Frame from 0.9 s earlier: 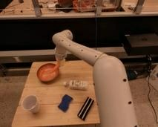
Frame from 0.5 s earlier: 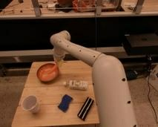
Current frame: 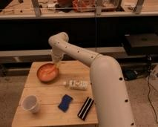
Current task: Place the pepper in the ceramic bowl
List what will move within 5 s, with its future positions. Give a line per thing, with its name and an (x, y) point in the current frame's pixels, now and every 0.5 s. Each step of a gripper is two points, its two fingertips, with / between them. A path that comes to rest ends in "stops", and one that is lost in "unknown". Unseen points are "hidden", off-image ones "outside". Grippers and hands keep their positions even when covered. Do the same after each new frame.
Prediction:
robot's right gripper: (55, 64)/(54, 63) (54, 64)/(54, 64) (53, 65)/(53, 64) (53, 65)/(52, 64) (53, 65)/(52, 64) (52, 65)/(52, 64) stops

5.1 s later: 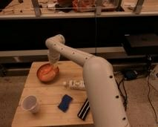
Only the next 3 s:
robot's right gripper: (51, 65)/(51, 64) (52, 67)/(49, 63) (52, 67)/(49, 63) (52, 67)/(49, 63) (53, 68)/(48, 62) (53, 68)/(48, 62) (54, 70)/(47, 60)

